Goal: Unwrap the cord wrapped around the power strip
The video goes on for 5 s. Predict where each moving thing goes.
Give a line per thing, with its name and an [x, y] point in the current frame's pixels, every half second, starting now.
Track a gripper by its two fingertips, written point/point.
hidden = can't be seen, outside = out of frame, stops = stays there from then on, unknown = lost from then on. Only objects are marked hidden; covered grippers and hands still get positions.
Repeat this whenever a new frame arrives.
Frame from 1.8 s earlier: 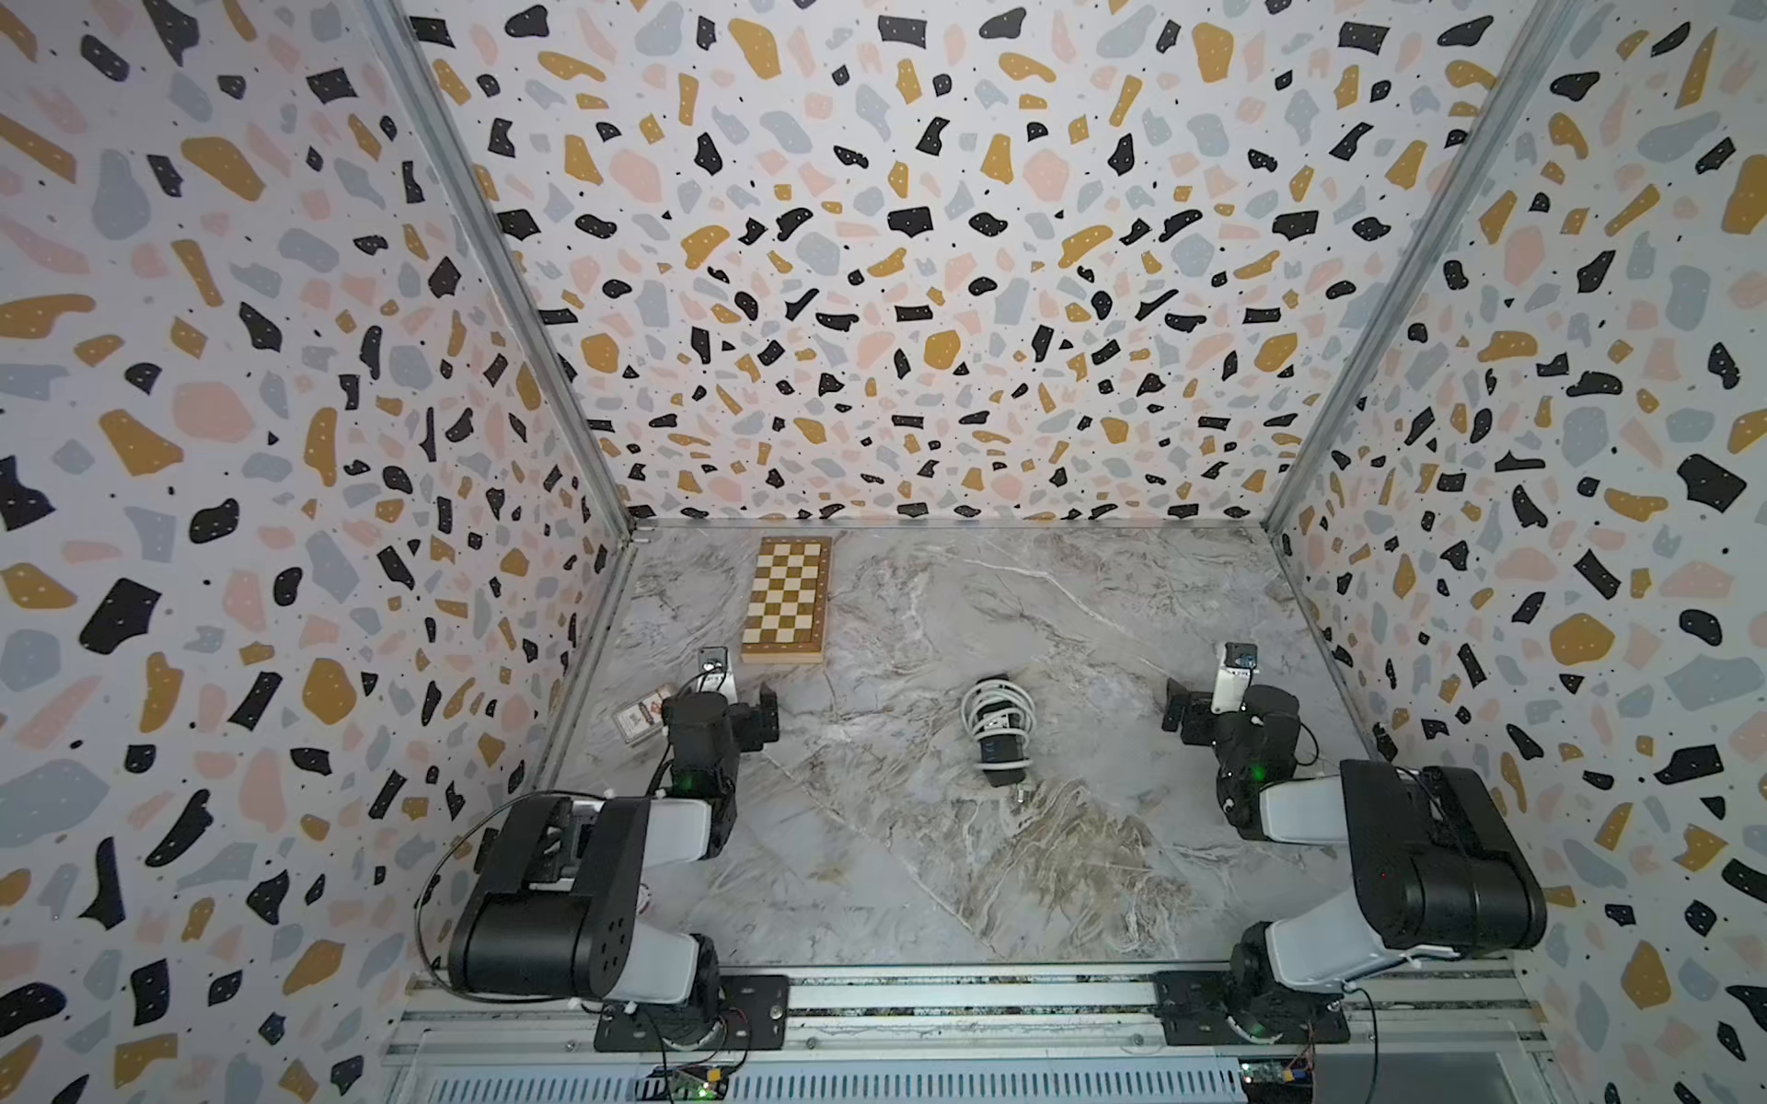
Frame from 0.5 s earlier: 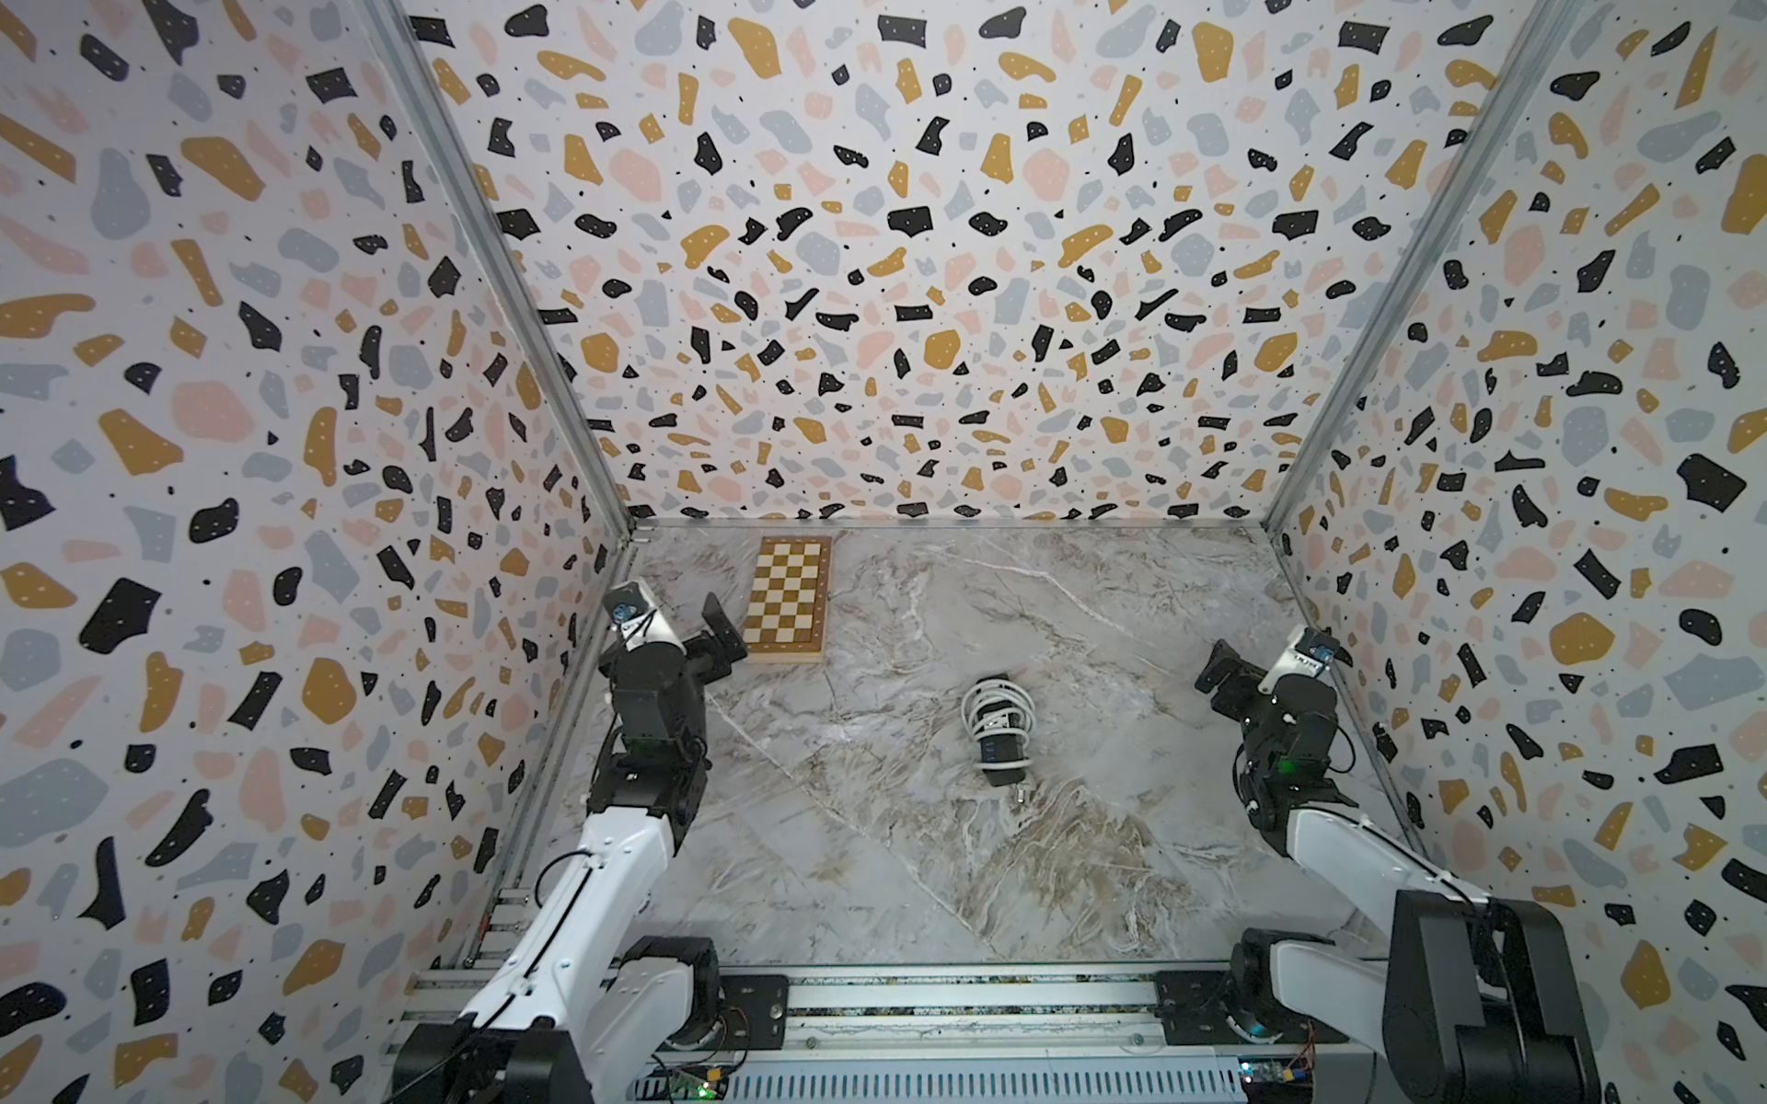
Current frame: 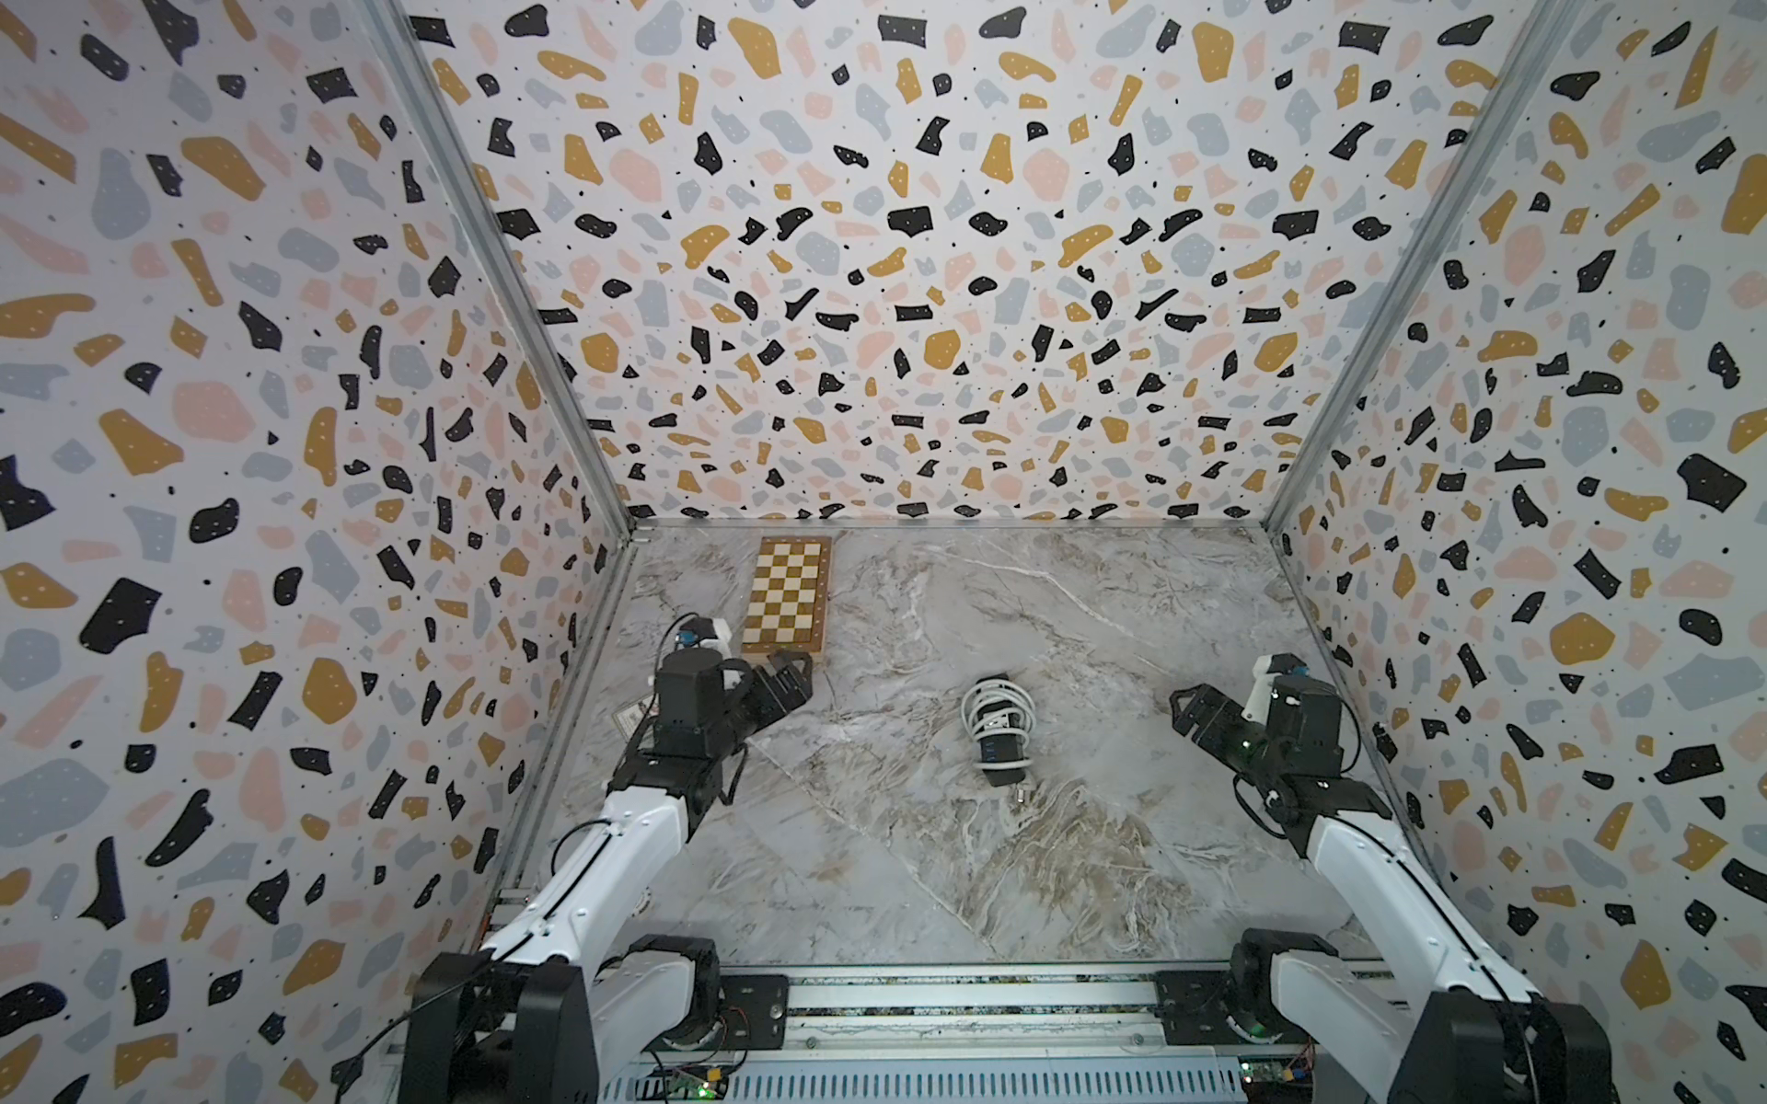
black power strip: [999, 729] [999, 729] [999, 729] [999, 729] [999, 729] [999, 729] [997, 735] [986, 742] [949, 729] [918, 698] [914, 693]
white cord: [999, 720] [999, 720] [999, 720] [999, 720] [999, 720] [999, 720] [1003, 731] [998, 749] [958, 746] [932, 719] [928, 713]
robot's left gripper: [762, 684]/[810, 656] [870, 798]/[929, 785] [939, 775]/[1004, 772] [964, 754]/[1030, 753] [985, 758]/[1045, 762] [1001, 756]/[1031, 759] [999, 755]/[1029, 767] [969, 755]/[990, 783] [923, 734]/[943, 764] [894, 711]/[916, 736] [893, 707]/[914, 731]
robot's right gripper: [1174, 696]/[1221, 729] [1170, 724]/[1217, 762] [1171, 718]/[1217, 757] [1168, 729]/[1217, 772] [1167, 731]/[1216, 773] [1168, 728]/[1216, 769] [1176, 706]/[1227, 741] [1174, 706]/[1215, 715] [1155, 711]/[1179, 703] [1034, 769]/[1059, 747] [975, 798]/[992, 764]

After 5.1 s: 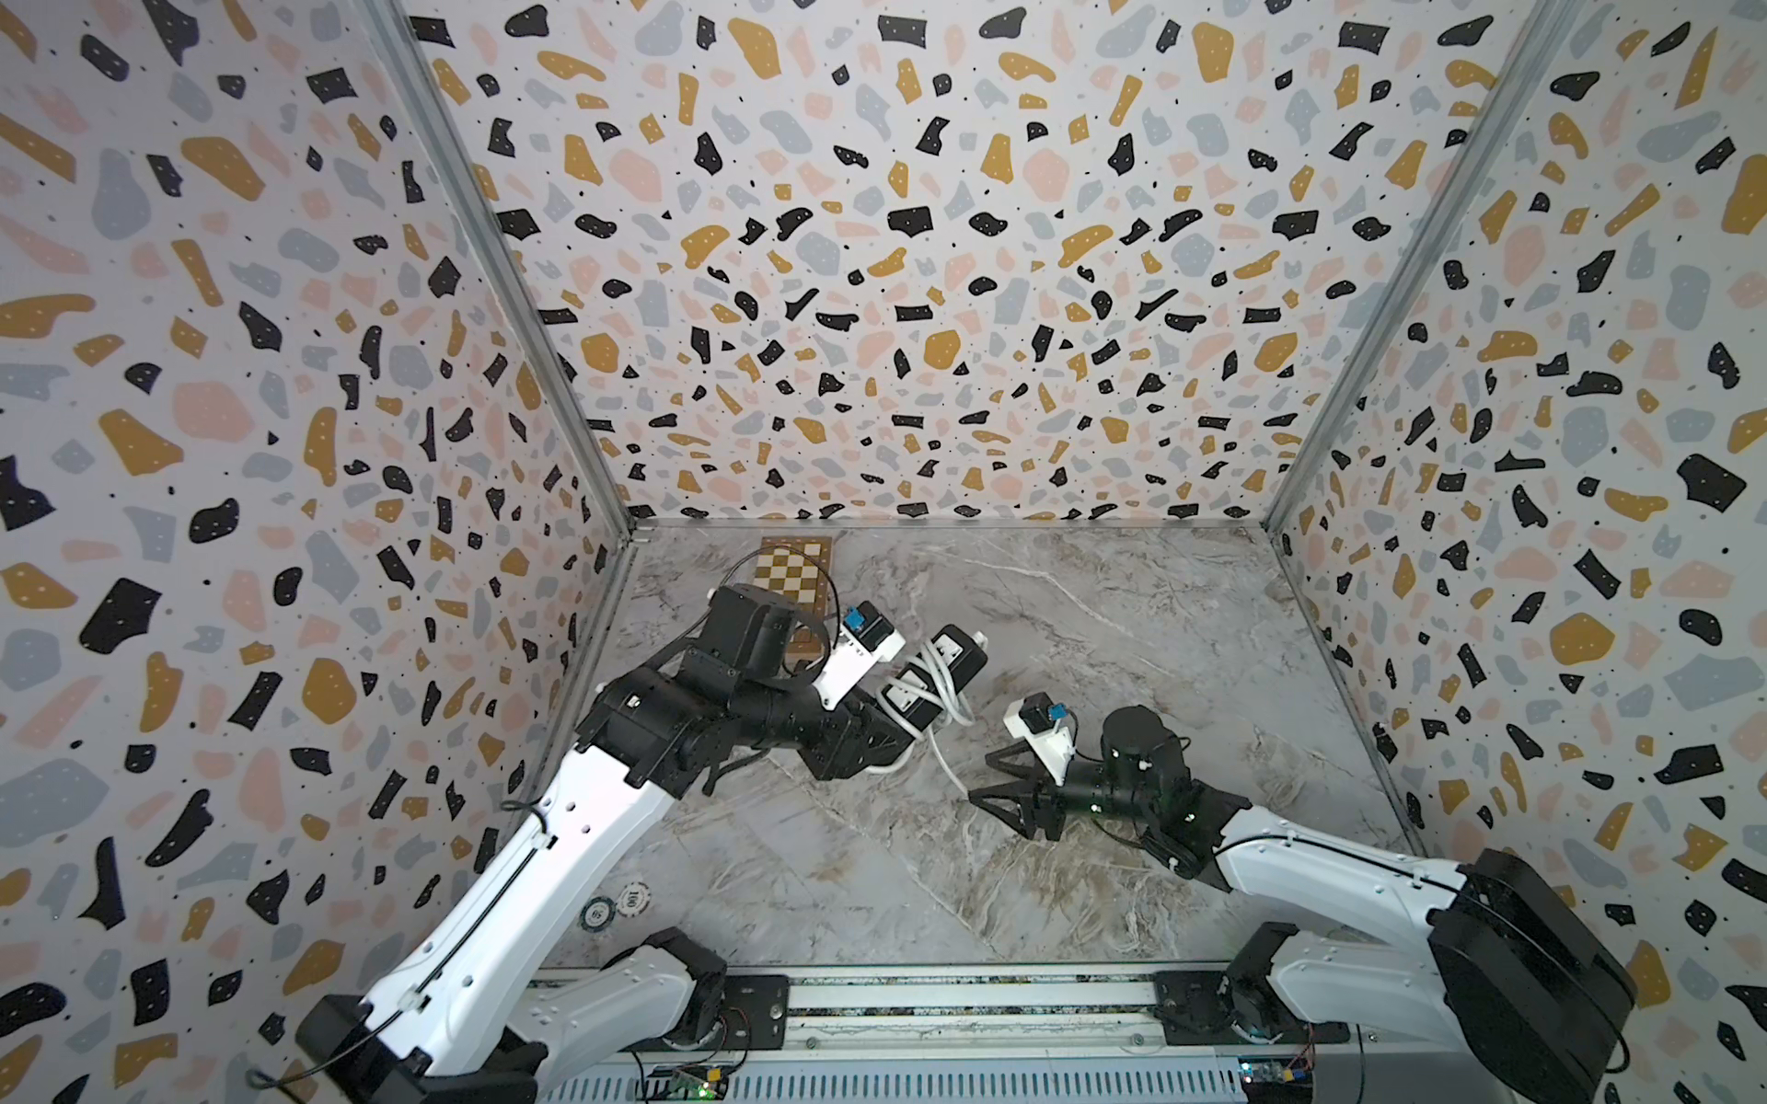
black power strip: [914, 693] [917, 687] [919, 709] [910, 697] [900, 652] [894, 623] [894, 627] [894, 639] [897, 647] [899, 657] [902, 666]
white cord: [928, 712] [931, 701] [962, 668] [982, 665] [974, 650] [957, 618] [935, 655] [928, 677] [930, 683] [931, 687] [959, 659]
robot's left gripper: [894, 708]/[915, 732] [895, 705]/[916, 729] [893, 729]/[913, 753] [889, 724]/[910, 747] [884, 680]/[909, 700] [873, 652]/[901, 672] [876, 653]/[904, 672] [878, 663]/[905, 681] [883, 679]/[908, 696] [880, 690]/[905, 708] [882, 699]/[905, 719]
robot's right gripper: [969, 798]/[985, 764] [963, 776]/[967, 769] [966, 675]/[969, 672] [1037, 616]/[1040, 613] [1072, 704]/[1076, 703] [1127, 609]/[1131, 608] [1079, 706]/[1126, 682] [1071, 730]/[1108, 753] [1029, 691]/[1043, 719] [1005, 666]/[1011, 681] [1068, 595]/[1070, 597]

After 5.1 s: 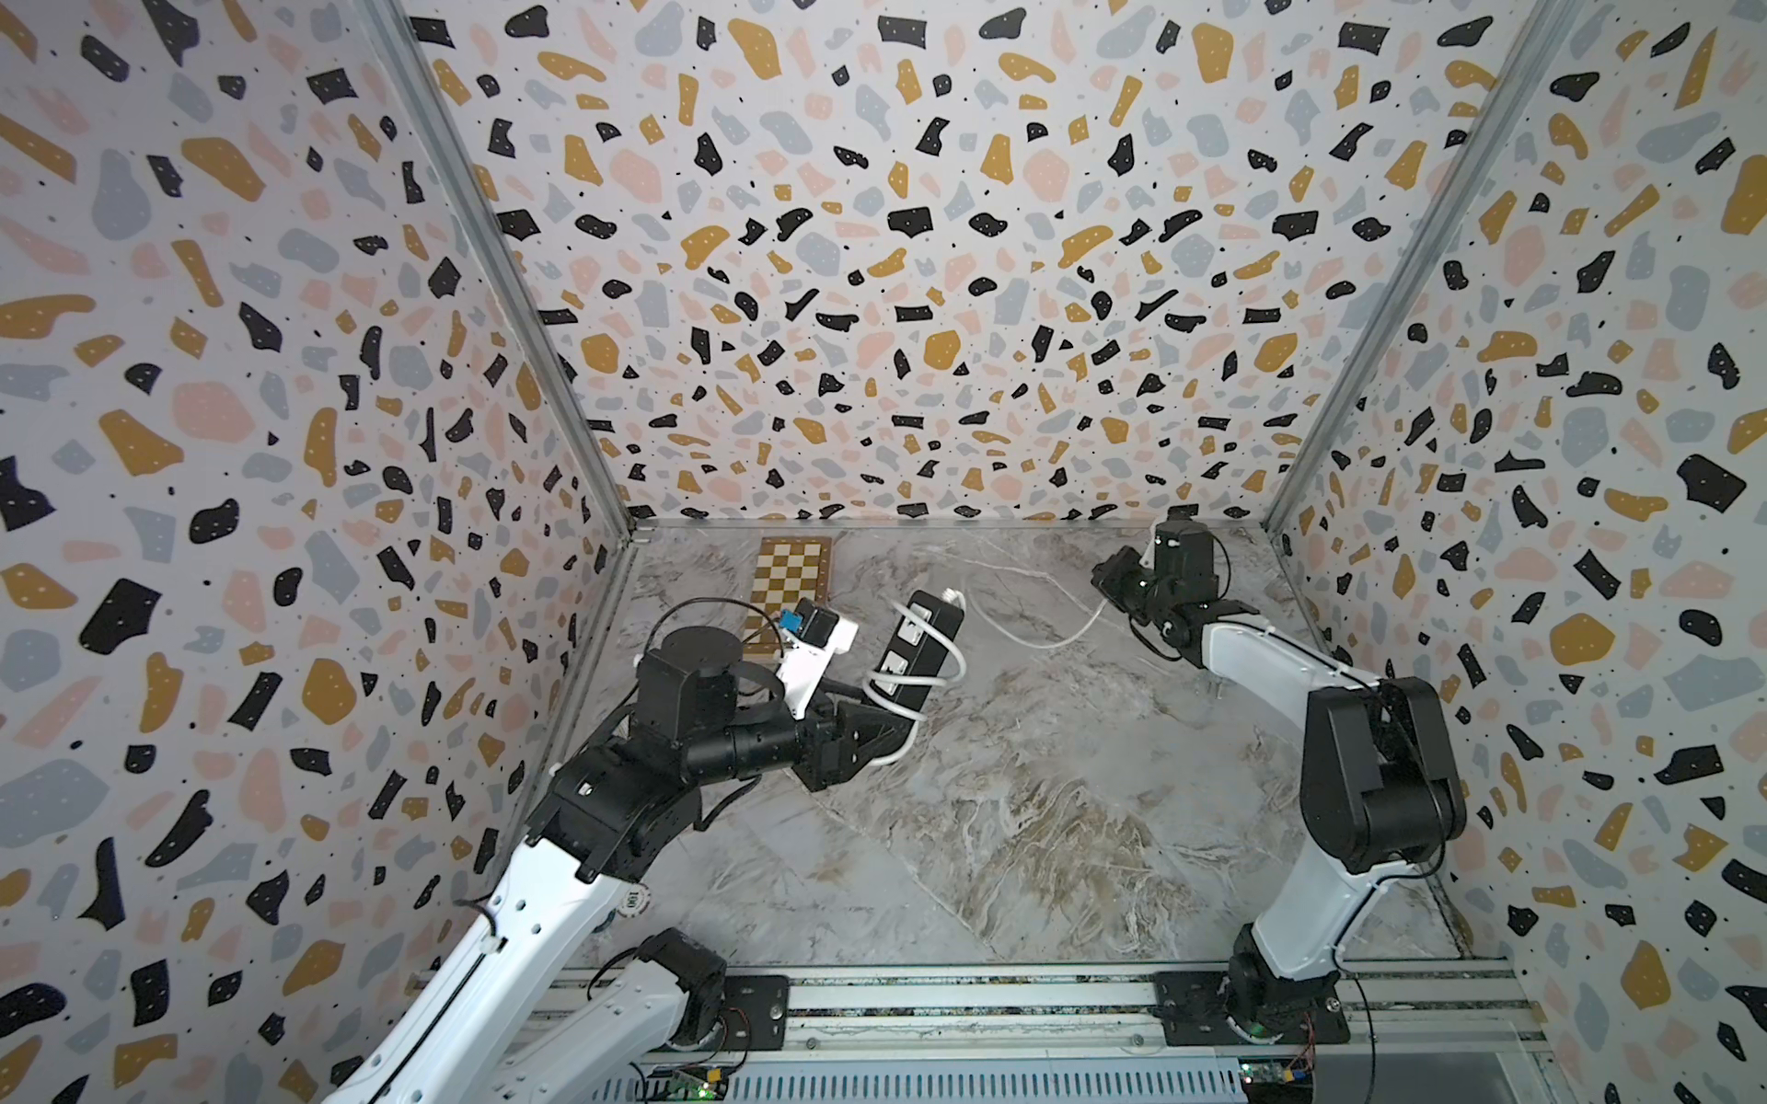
black power strip: [903, 668] [915, 673] [922, 684] [931, 704] [925, 712] [915, 712] [898, 683] [876, 662] [885, 672] stops
white cord: [969, 649] [973, 695] [977, 707] [997, 720] [999, 729] [1014, 728] [1036, 749] [1026, 770] [1032, 775] [1041, 781] [1027, 749]
robot's left gripper: [889, 701]/[910, 720] [901, 699]/[921, 716] [902, 711]/[922, 731] [910, 729]/[925, 753] [903, 742]/[919, 765] [888, 742]/[907, 763] [881, 704]/[904, 722] [861, 689]/[888, 704] [871, 700]/[896, 713] stops
robot's right gripper: [1093, 569]/[1095, 571] [1093, 662]/[1119, 684] [1083, 654]/[1109, 643] [983, 695]/[988, 651] [949, 663]/[949, 660] [1005, 591]/[1007, 586] [1051, 705]/[1053, 701] [1061, 695]/[1099, 669] [1209, 763]/[1263, 791] [1195, 762]/[1238, 784] [1196, 742]/[1200, 744]

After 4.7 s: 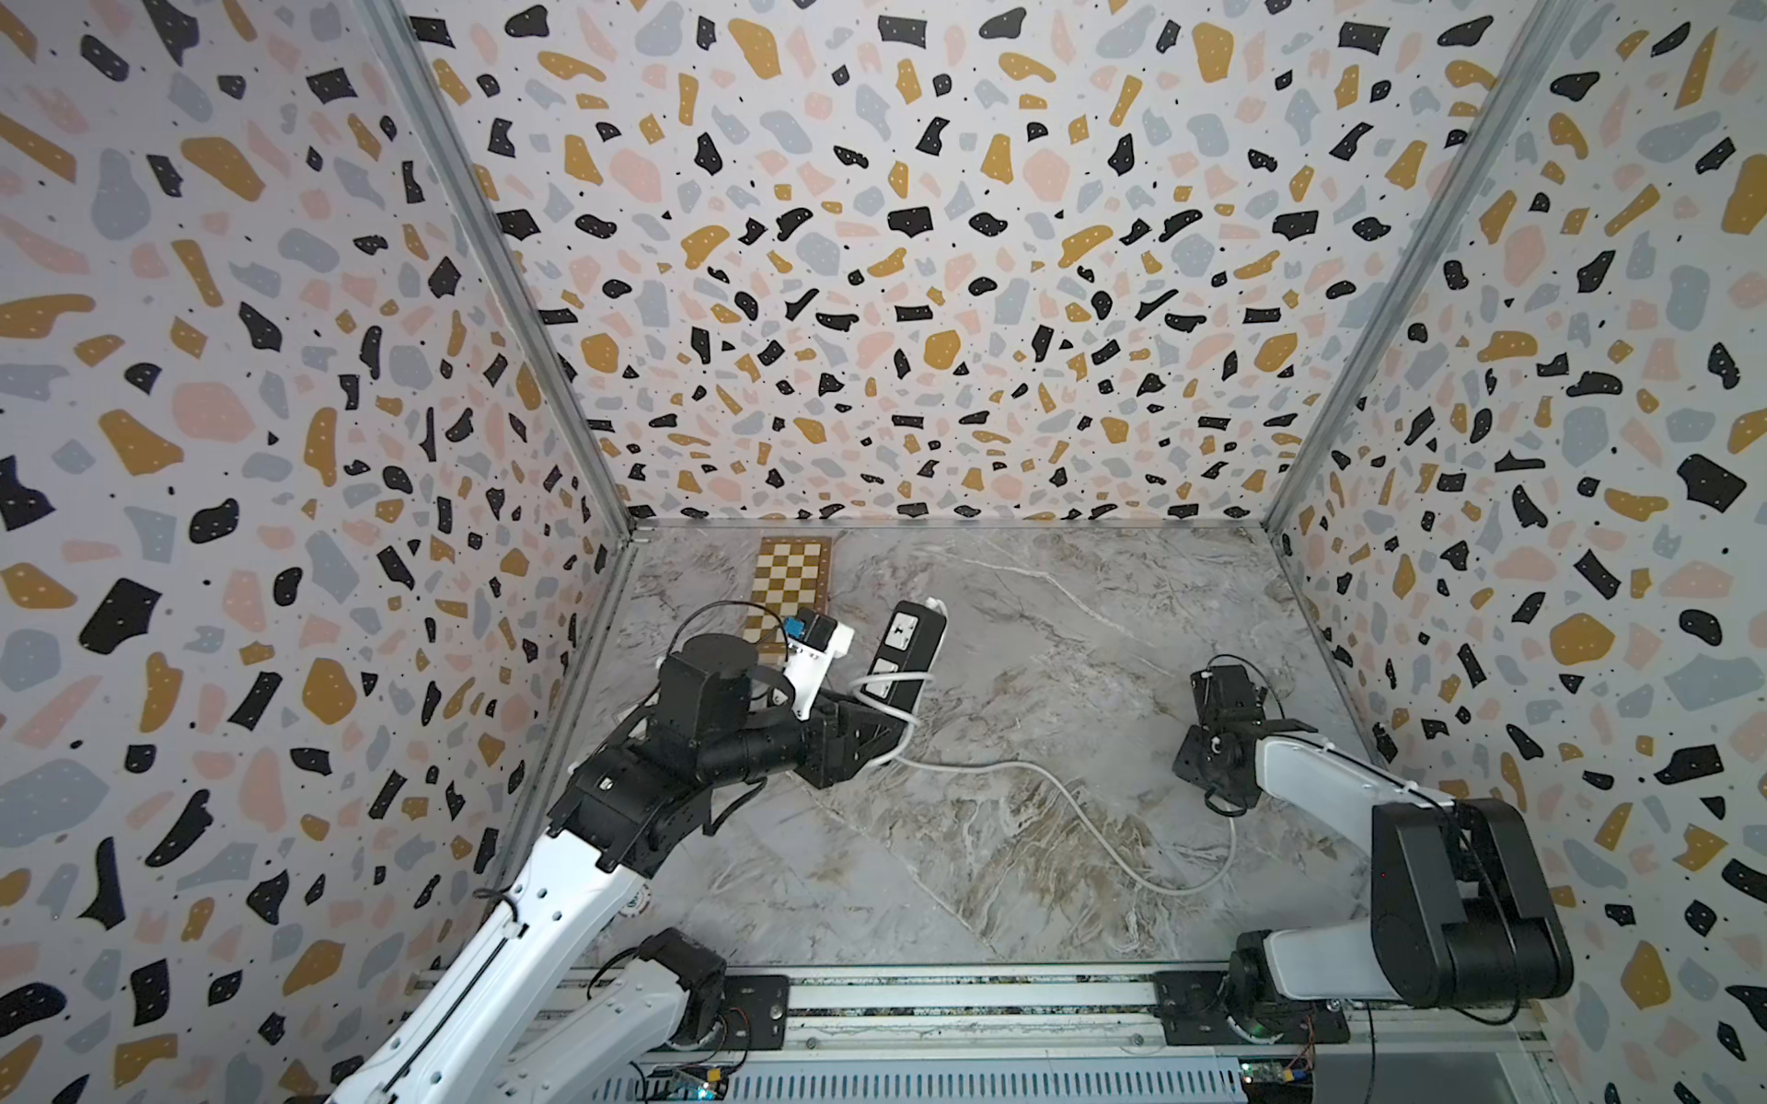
black power strip: [894, 676] [896, 678] [897, 681] [912, 672] [927, 661] [928, 660] [921, 679] [905, 696] [888, 670] [886, 670] [897, 696]
white cord: [1041, 781] [1020, 733] [1006, 704] [1001, 679] [997, 656] [997, 653] [1001, 657] [1005, 669] [991, 663] stops
robot's right gripper: [1197, 766]/[1227, 781] [1179, 696]/[1184, 698] [1138, 626]/[1162, 633] [1072, 618]/[1115, 607] [928, 734]/[944, 688] [876, 697]/[885, 669] [917, 617]/[918, 614] [1037, 562]/[1039, 559] [1040, 713]/[1042, 711] [945, 630]/[972, 615] [1036, 657]/[1072, 643]

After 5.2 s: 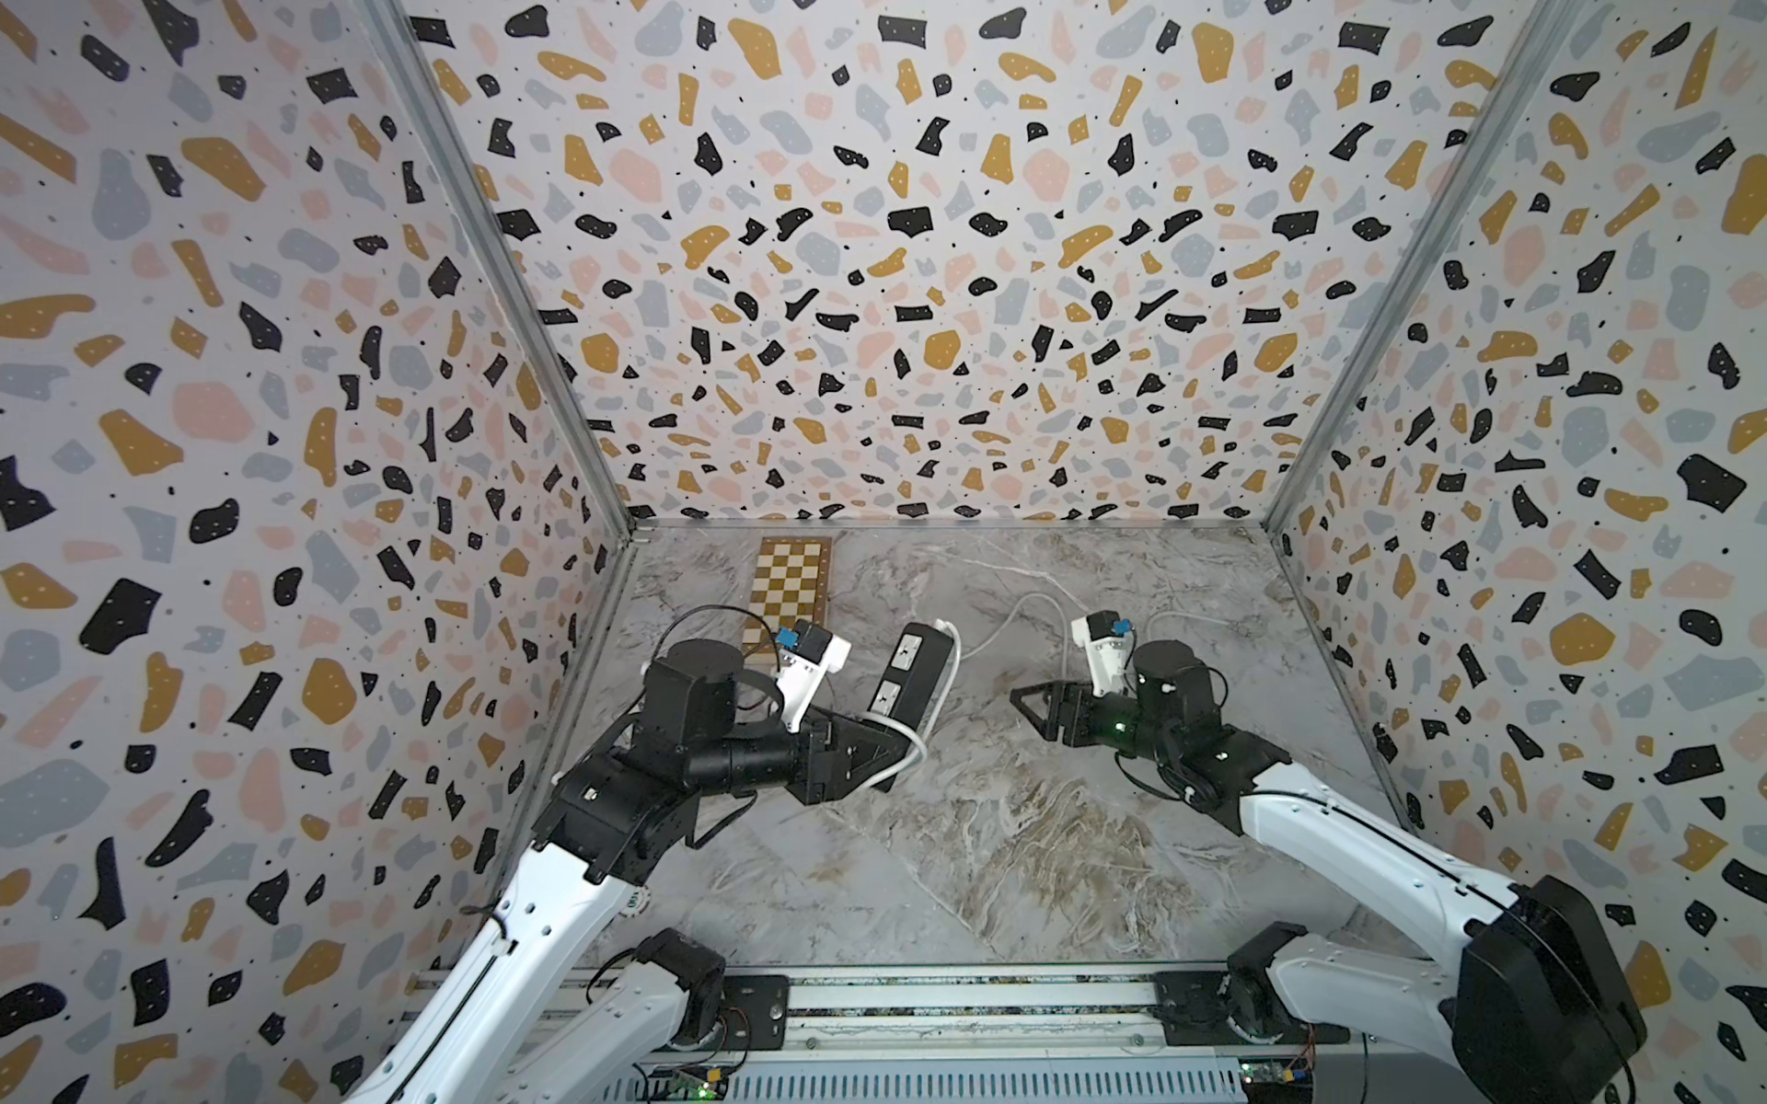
black power strip: [903, 704] [914, 712] [917, 709] [911, 723] [899, 713] [879, 704] [853, 712] [845, 733] stops
white cord: [999, 660] [1005, 668] [1005, 668] [999, 665] [1009, 687] [1004, 703] [987, 694] [982, 698] [994, 702] [1012, 698] [1030, 696]
robot's left gripper: [885, 733]/[904, 745] [893, 741]/[910, 755] [896, 738]/[912, 752] [893, 755]/[908, 770] [887, 753]/[905, 764] [875, 709]/[897, 716] [844, 717]/[869, 728] [833, 778]/[859, 784] stops
robot's right gripper: [1011, 696]/[1041, 695] [932, 669]/[944, 690] [891, 672]/[893, 681] [904, 594]/[904, 596] [984, 558]/[985, 558] [1016, 706]/[1019, 707] [939, 689]/[941, 690] [1014, 684]/[1046, 692] [977, 763]/[1004, 751] [951, 829]/[968, 824] [1078, 783]/[1083, 782]

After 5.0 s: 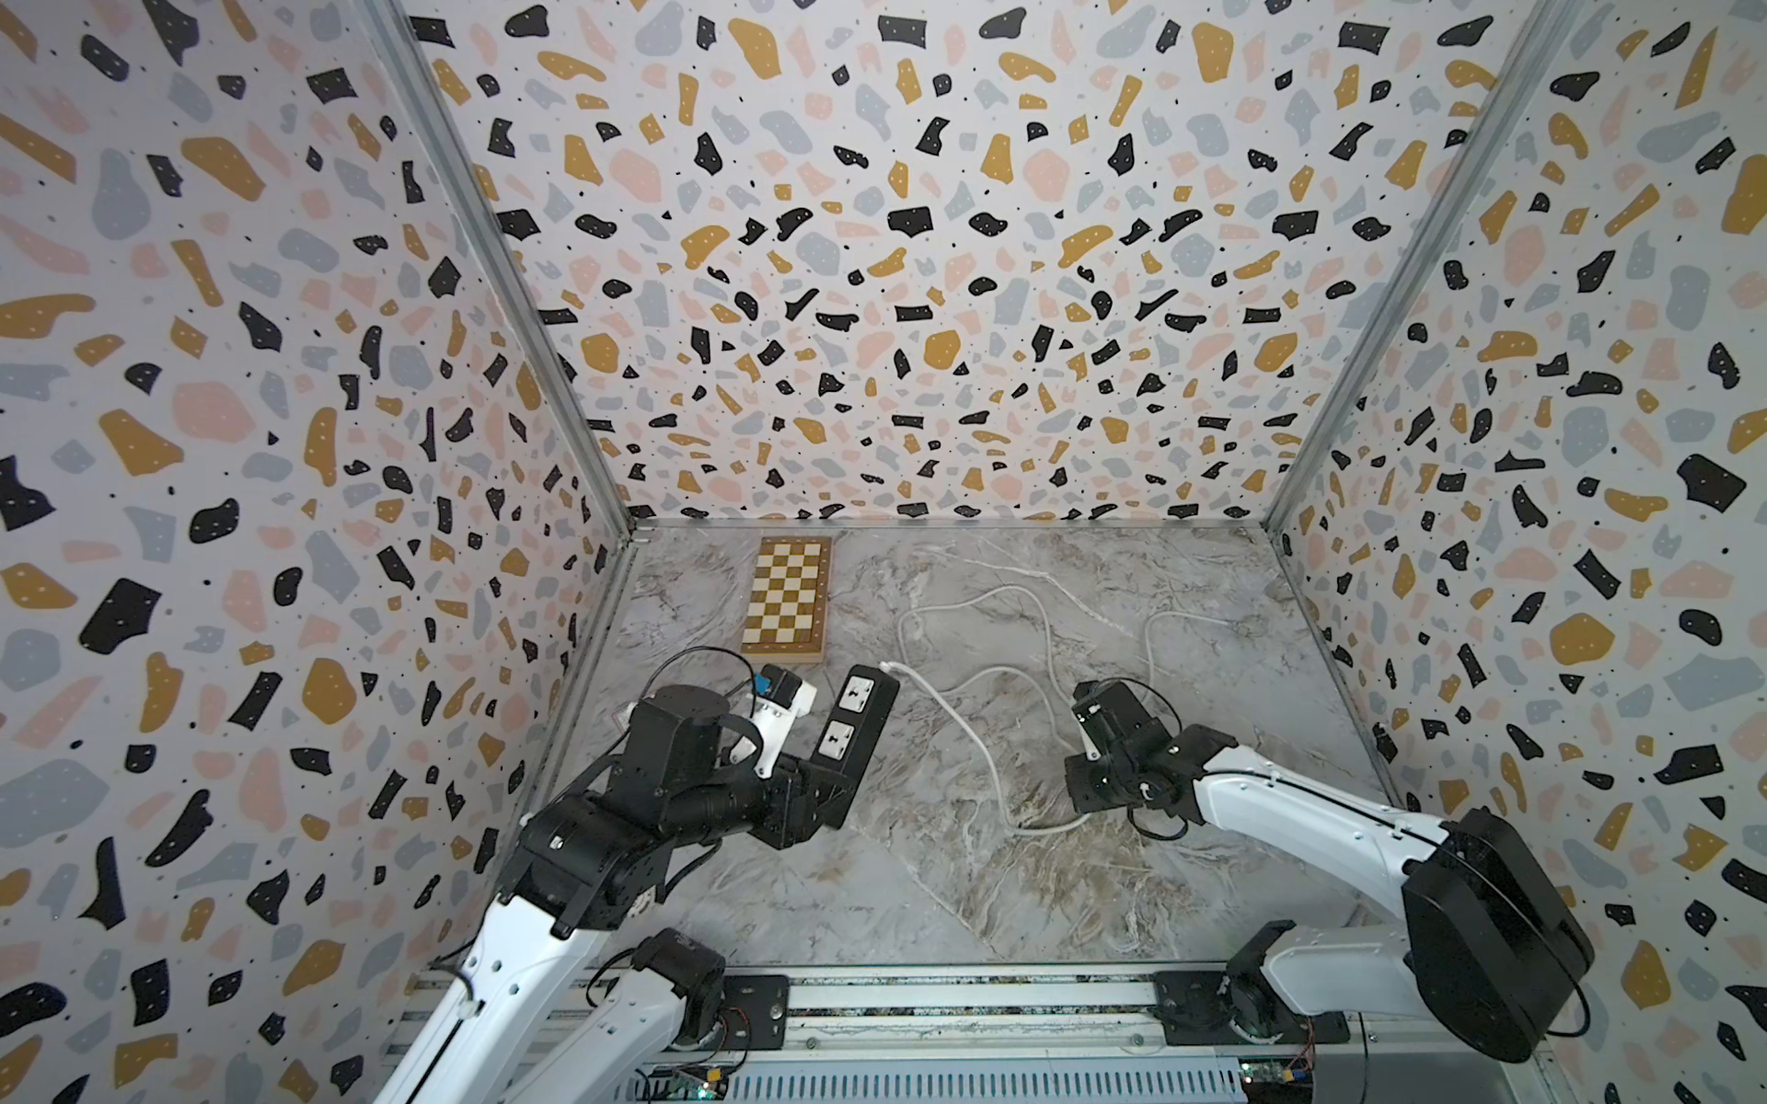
black power strip: [850, 745] [848, 731] [817, 864] [815, 854] [814, 853] [812, 836] stops
robot's left gripper: [834, 769]/[861, 781] [829, 743]/[854, 771] [804, 850]/[811, 887] [807, 836]/[810, 872] [803, 834]/[806, 869] [797, 811]/[806, 885] [748, 661]/[810, 699] [691, 688]/[759, 685] [677, 690]/[746, 678] stops
robot's right gripper: [1078, 783]/[1083, 782] [1091, 753]/[1142, 750] [1108, 717]/[1155, 719] [1092, 722]/[1135, 722] [1087, 724]/[1128, 723] [1092, 724]/[1136, 723] [1196, 685]/[1249, 703] [1180, 717]/[1239, 725] [1182, 685]/[1251, 695] [1165, 681]/[1232, 684] [1164, 681]/[1230, 684]

